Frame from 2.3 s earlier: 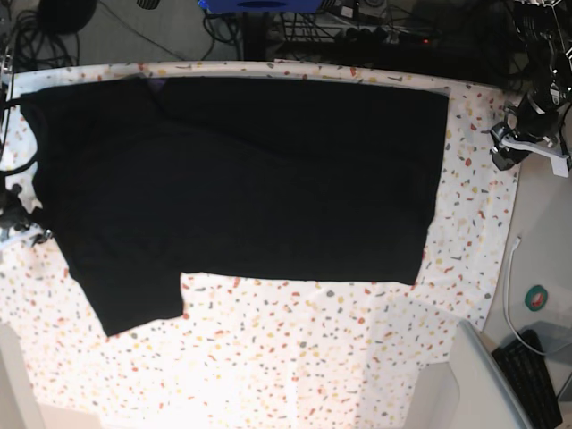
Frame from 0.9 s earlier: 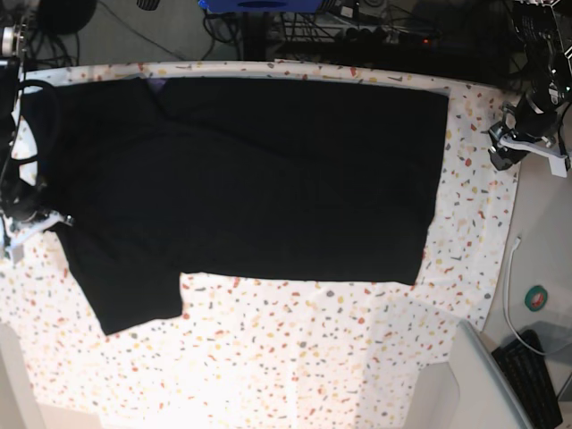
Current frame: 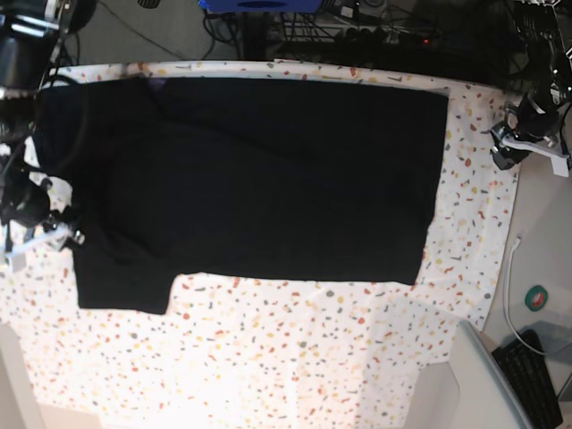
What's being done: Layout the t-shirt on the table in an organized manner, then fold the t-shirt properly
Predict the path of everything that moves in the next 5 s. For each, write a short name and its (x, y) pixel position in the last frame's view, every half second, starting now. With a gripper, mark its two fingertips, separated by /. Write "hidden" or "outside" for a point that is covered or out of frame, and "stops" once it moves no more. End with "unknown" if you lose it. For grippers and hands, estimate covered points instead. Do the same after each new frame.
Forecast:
black t-shirt: (237, 182) (237, 182) (237, 182) (237, 182) (237, 182) (238, 181) (240, 179) (243, 179) (248, 181) stops
robot's left gripper: (519, 154)/(502, 166) (519, 153)/(502, 166) (522, 187)/(505, 200) (475, 234)/(455, 245) (438, 251)/(404, 266) (421, 250)/(420, 251) (422, 216)/(420, 216) (436, 203)/(411, 202) (476, 225)/(439, 228) (481, 280)/(451, 294) (453, 262)/(422, 271)
robot's right gripper: (75, 248)/(57, 235) (82, 264)/(63, 253) (82, 255)/(82, 254) (87, 257)/(86, 256) (85, 266)/(84, 266) (85, 265)/(85, 264) stops

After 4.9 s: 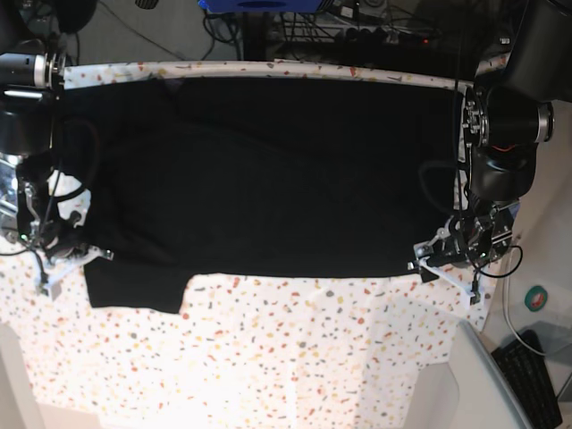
black t-shirt: (248, 181) (249, 181) (248, 194) (248, 198) (250, 194) (247, 181) (248, 158) (250, 154) stops
robot's left gripper: (454, 264)/(424, 273) (434, 269)/(433, 270) (432, 291)/(430, 292) (431, 289)/(430, 289) (450, 274)/(448, 274) (446, 234)/(445, 234) (464, 209)/(463, 209) (462, 189)/(461, 189) (475, 189)/(455, 189) (461, 176)/(461, 176) (456, 139)/(456, 139)
robot's right gripper: (86, 261)/(85, 261) (83, 269)/(82, 269) (76, 313)/(75, 313) (93, 296)/(93, 296) (87, 284)/(87, 284) (89, 256)/(88, 256) (72, 220)/(71, 220) (80, 200)/(79, 200) (92, 182)/(77, 184) (65, 216)/(62, 215) (68, 202)/(68, 202)

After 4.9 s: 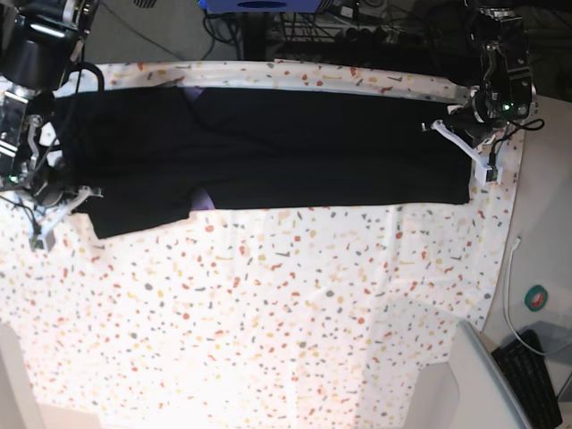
black t-shirt: (251, 152) (251, 152) (251, 152) (252, 151) (253, 151) (254, 149) (255, 144) stops
robot's left gripper: (455, 143)/(455, 143) (463, 147)/(463, 147) (488, 139)/(488, 139) (534, 126)/(534, 126) stops
robot's right gripper: (73, 211)/(73, 211) (45, 224)/(44, 224) (106, 243)/(77, 236) (148, 199)/(145, 201) (150, 167)/(150, 167) (134, 212)/(133, 212) (135, 156)/(135, 156) (106, 220)/(88, 221) (106, 217)/(84, 218) (87, 218)/(86, 218) (103, 163)/(102, 164)

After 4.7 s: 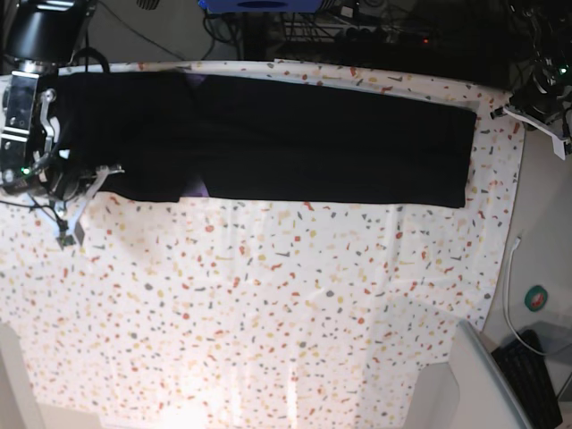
black t-shirt: (256, 142) (257, 141) (257, 141) (255, 149) (252, 162) (237, 182) (238, 174) (238, 174) (238, 174) (244, 173) (257, 171)
robot's left gripper: (530, 125)/(529, 125) (531, 126)/(530, 126) (531, 126)/(530, 126) (498, 134)/(498, 134) (436, 155)/(436, 155) (414, 171)/(413, 171) (492, 195)/(492, 196) (490, 182)/(450, 196) (457, 184)/(421, 201) (438, 186)/(436, 187) (441, 178)/(438, 178)
robot's right gripper: (92, 199)/(91, 199) (111, 138)/(110, 138) (115, 126)/(115, 126) (89, 160)/(89, 160) (92, 156)/(92, 156) (76, 179)/(76, 179) (63, 196)/(63, 196) (64, 188)/(64, 188) (64, 182)/(64, 182) (64, 176)/(64, 176) (65, 176)/(65, 176)

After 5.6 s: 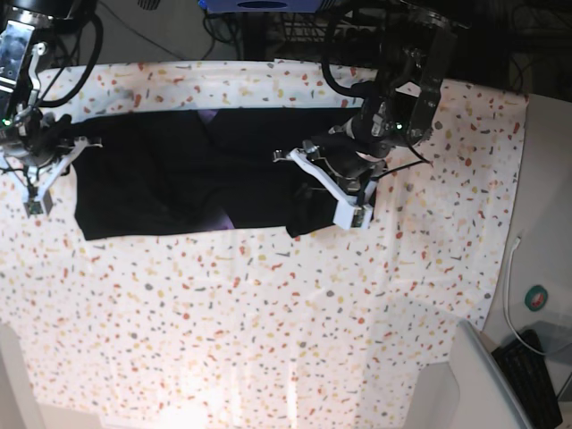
robot's left gripper: (299, 193)/(295, 193) (261, 194)/(258, 193) (260, 194)/(257, 194) (260, 194)/(257, 194) (259, 187)/(256, 187) (260, 196)/(256, 195) (264, 195)/(249, 194) (230, 201)/(206, 196) (460, 163)/(460, 163) (441, 160)/(441, 160) (392, 178)/(392, 178)
robot's right gripper: (64, 176)/(64, 176) (64, 176)/(64, 176) (64, 179)/(64, 179) (64, 179)/(64, 179) (64, 179)/(64, 179) (64, 179)/(64, 179) (64, 179)/(64, 179) (62, 180)/(62, 180) (96, 203)/(53, 201) (93, 200)/(62, 186) (117, 196)/(85, 184)

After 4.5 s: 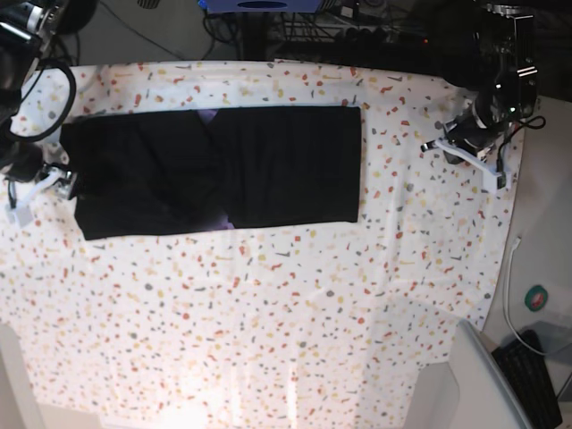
black t-shirt: (215, 170) (215, 170) (216, 170) (217, 169) (212, 170) (203, 177) (198, 184) (216, 182) (226, 180) (230, 180) (234, 180)
robot's left gripper: (448, 159)/(447, 159) (394, 177)/(394, 177) (366, 189)/(366, 189) (393, 166)/(393, 166) (373, 177)/(372, 177) (331, 182)/(331, 182) (305, 183)/(305, 183) stops
robot's right gripper: (94, 201)/(63, 187) (116, 197)/(84, 185) (120, 185)/(101, 178) (112, 177)/(110, 177) (107, 178)/(105, 177) (89, 189)/(87, 189) (129, 204)/(126, 204) (190, 216)/(187, 215) (235, 197)/(231, 196) (248, 200)/(244, 199) (244, 197)/(240, 196)

